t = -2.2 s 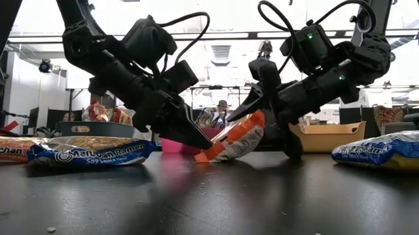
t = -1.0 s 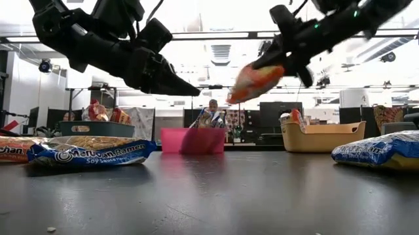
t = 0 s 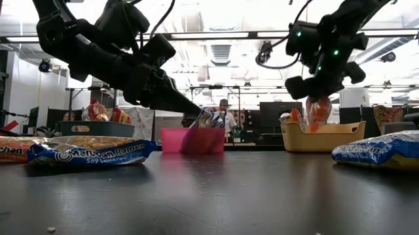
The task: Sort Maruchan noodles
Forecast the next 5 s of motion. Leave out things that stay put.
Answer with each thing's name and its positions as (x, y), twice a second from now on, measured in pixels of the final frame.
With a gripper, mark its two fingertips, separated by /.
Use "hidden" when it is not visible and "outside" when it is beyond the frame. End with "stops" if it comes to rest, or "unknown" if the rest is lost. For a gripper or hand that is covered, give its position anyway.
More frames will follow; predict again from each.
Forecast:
orange ramen packet: (318, 112) (313, 117) (313, 117) (313, 120) (314, 117) (319, 119) (329, 127) (330, 128) (329, 131) stops
right gripper: (313, 102)/(323, 100) (308, 108)/(319, 106) (308, 105)/(322, 103) (306, 109)/(322, 106) (306, 106)/(323, 102) (320, 99)/(335, 94) (323, 100)/(335, 96) (328, 121)/(332, 120) (325, 124)/(329, 123) (322, 118)/(325, 117) (312, 103)/(315, 102)

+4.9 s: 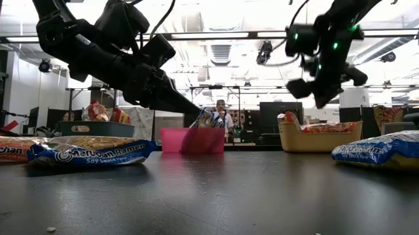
blue ramen packet: (388, 151) (388, 151) (388, 151) (388, 151) (388, 151) (387, 151) (376, 151) (332, 150) (321, 150) (286, 149) (276, 149)
left gripper: (201, 114)/(202, 110) (201, 113)/(202, 110) (201, 110)/(202, 106) (201, 109)/(202, 106) (202, 108)/(203, 105) (202, 107)/(203, 104) (202, 106)/(204, 103) (205, 100)/(206, 97) (215, 78)/(217, 74) (218, 71)/(220, 67) (228, 67)/(230, 62)
right gripper: (318, 108)/(321, 108) (298, 86)/(301, 86) (312, 81)/(317, 81) (334, 76)/(339, 76) (369, 66)/(375, 67) (395, 87)/(402, 86) (391, 130)/(394, 132) (298, 106)/(303, 107) (333, 134)/(338, 135) (294, 115)/(298, 117) (258, 78)/(261, 82)

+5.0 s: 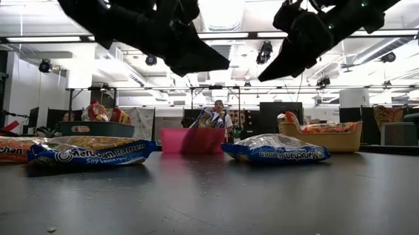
blue ramen packet: (276, 149) (276, 149) (276, 149) (276, 149) (272, 147) (266, 143) (259, 138) (249, 132) (245, 120) (249, 102) (234, 101)
left gripper: (228, 67)/(230, 62) (224, 74)/(224, 65) (225, 67)/(223, 54) (232, 74)/(230, 60) (238, 79)/(238, 66) (241, 75)/(242, 62) (244, 76)/(247, 63) (253, 96)/(252, 86) (255, 102)/(253, 95) (250, 87)/(249, 83) (234, 79)/(234, 75)
right gripper: (258, 78)/(261, 82) (260, 92)/(263, 96) (271, 85)/(274, 89) (291, 110)/(300, 118) (294, 131)/(306, 140) (285, 131)/(293, 137) (275, 128)/(279, 131) (262, 109)/(266, 112) (254, 88)/(257, 91) (254, 63)/(257, 66) (264, 30)/(267, 35)

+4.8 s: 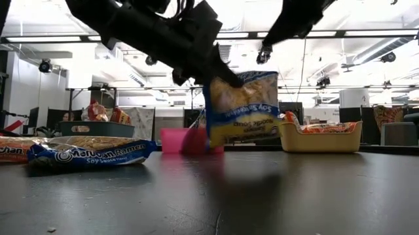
blue ramen packet: (242, 109) (221, 88) (204, 95) (187, 102) (182, 114) (184, 124) (184, 124) (184, 125) (184, 128) stops
left gripper: (242, 86)/(242, 82) (221, 69)/(221, 65) (203, 77)/(204, 74) (186, 85)/(187, 83) (180, 99)/(182, 97) (181, 112)/(184, 109) (179, 113)/(185, 108) (187, 101)/(193, 99) (188, 115)/(197, 113) (186, 106)/(192, 105) (201, 90)/(206, 88)
right gripper: (262, 42)/(266, 46) (266, 12)/(268, 18) (269, 18)/(271, 23) (272, 24)/(274, 27) (274, 27)/(276, 30) stops

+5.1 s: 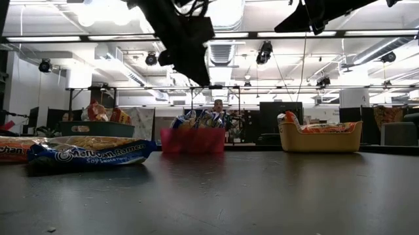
blue ramen packet: (92, 152) (92, 152) (92, 152) (92, 152) (97, 152) (102, 152) (109, 152) (121, 152) (146, 144) (199, 147) (210, 148)
left gripper: (205, 87)/(210, 84) (155, 94)/(160, 89) (145, 102)/(155, 96) (132, 134)/(144, 131) (140, 139)/(149, 137) (148, 145)/(154, 142) (151, 146)/(155, 144) (135, 129)/(139, 127) (130, 129)/(137, 127) (178, 123)/(183, 120) (199, 133)/(206, 129)
right gripper: (274, 29)/(276, 32) (274, 28)/(276, 31) (273, 25)/(275, 28) (272, 18)/(274, 21) (272, 18)/(274, 21) (272, 18)/(274, 21) (273, 21)/(275, 24) (277, 35)/(279, 39) (280, 43)/(282, 46) stops

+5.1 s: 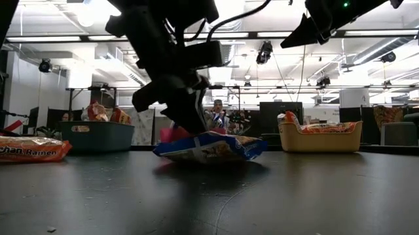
left gripper: (202, 136)/(209, 132) (204, 135)/(208, 132) (186, 94)/(189, 89) (160, 95)/(164, 91) (163, 96)/(166, 92) (163, 96)/(166, 92) (164, 95)/(167, 91) (168, 93)/(172, 89) (181, 117)/(184, 113) (185, 142)/(189, 138) (180, 152)/(185, 148)
right gripper: (281, 45)/(283, 48) (281, 45)/(283, 48) (280, 44)/(282, 48) (280, 45)/(282, 48) (261, 39)/(264, 42) (232, 94)/(236, 99) (208, 130)/(214, 132) (212, 118)/(215, 121) (230, 127)/(237, 130) (241, 126)/(248, 137) (240, 115)/(244, 134)

